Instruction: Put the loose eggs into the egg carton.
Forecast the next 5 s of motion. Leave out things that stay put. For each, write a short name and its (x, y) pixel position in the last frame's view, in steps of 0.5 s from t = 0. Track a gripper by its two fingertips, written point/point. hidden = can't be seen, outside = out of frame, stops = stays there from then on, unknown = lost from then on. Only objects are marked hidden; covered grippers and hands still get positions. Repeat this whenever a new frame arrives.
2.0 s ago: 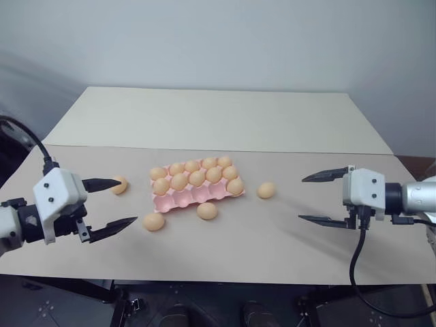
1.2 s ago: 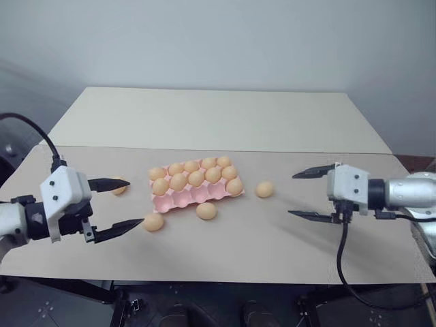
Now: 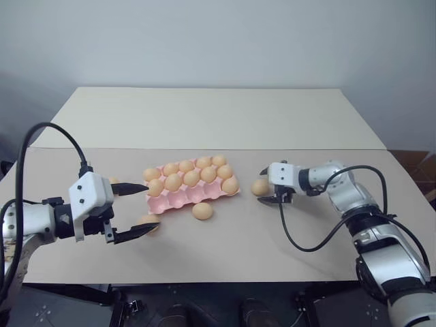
brown egg: (261, 187) (260, 189) (213, 170) (213, 183) (214, 188) (214, 188) (214, 188) (214, 188) (214, 188) (214, 188) hidden
brown egg: (202, 211) (202, 211) (202, 211) (202, 211) (202, 211) (202, 211) (202, 211) (202, 211) (202, 211) (200, 207) (195, 199)
left gripper: (149, 188)/(160, 223) (136, 196)/(149, 229) (123, 202)/(136, 234) (123, 202)/(136, 234) (123, 202)/(137, 234) (122, 202)/(135, 234) (121, 202)/(134, 234) (122, 202)/(134, 235) (122, 203)/(135, 235) (120, 204)/(134, 237) (118, 208)/(132, 241)
right gripper: (260, 174)/(257, 199) (256, 181)/(255, 198) (212, 160)/(213, 179) (208, 170)/(211, 192) (210, 166)/(215, 193) (268, 186)/(266, 218) (267, 194)/(264, 225) (231, 199)/(219, 225) (214, 203)/(199, 227) (204, 199)/(191, 220) (197, 189)/(191, 210)

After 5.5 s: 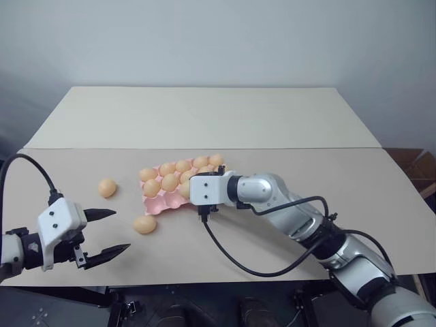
brown egg: (189, 190) (190, 191) (194, 193) (196, 193) (196, 193) (196, 193) (196, 193) (195, 193) (200, 192) stops
brown egg: (144, 224) (145, 224) (146, 223) (149, 223) (149, 223) (149, 223) (149, 223) (138, 229) (146, 185) (170, 183) (163, 201)
brown egg: (107, 187) (108, 187) (108, 187) (112, 185) (112, 185) (112, 185) (112, 185) (110, 186) (117, 183) hidden hidden
left gripper: (116, 212)/(131, 245) (115, 210)/(130, 242) (116, 208)/(130, 240) (106, 224)/(120, 256) (119, 214)/(134, 241) (135, 213)/(151, 236) (146, 212)/(158, 228) (141, 219)/(150, 232) (151, 176)/(157, 191) (176, 174)/(178, 190) (181, 174)/(183, 202)
right gripper: (190, 178)/(190, 201) (193, 176)/(193, 201) (198, 171)/(200, 202) (253, 181)/(249, 215) (260, 177)/(251, 208) (256, 173)/(245, 202) (258, 183)/(249, 215) (259, 183)/(249, 213) (257, 183)/(247, 214) (260, 189)/(249, 221) (261, 191)/(249, 221)

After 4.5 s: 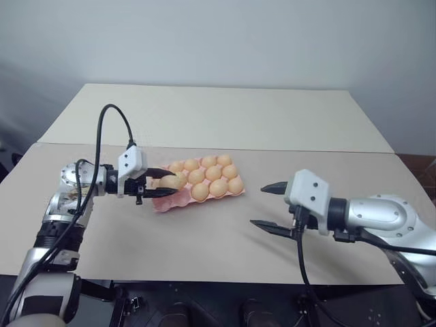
brown egg: (170, 183) (163, 201) stops
brown egg: hidden hidden (116, 183) (119, 183) (119, 183) (119, 184) (119, 184) (115, 181) (158, 172) (173, 181) (182, 196)
left gripper: (176, 174)/(178, 190) (181, 174)/(183, 202) (145, 168)/(152, 198) (113, 184)/(129, 211) (106, 180)/(129, 196) (110, 178)/(134, 181) (112, 179)/(135, 178) (109, 178)/(129, 177) (169, 162)/(176, 174) (185, 172)/(189, 185) (185, 166)/(192, 192)

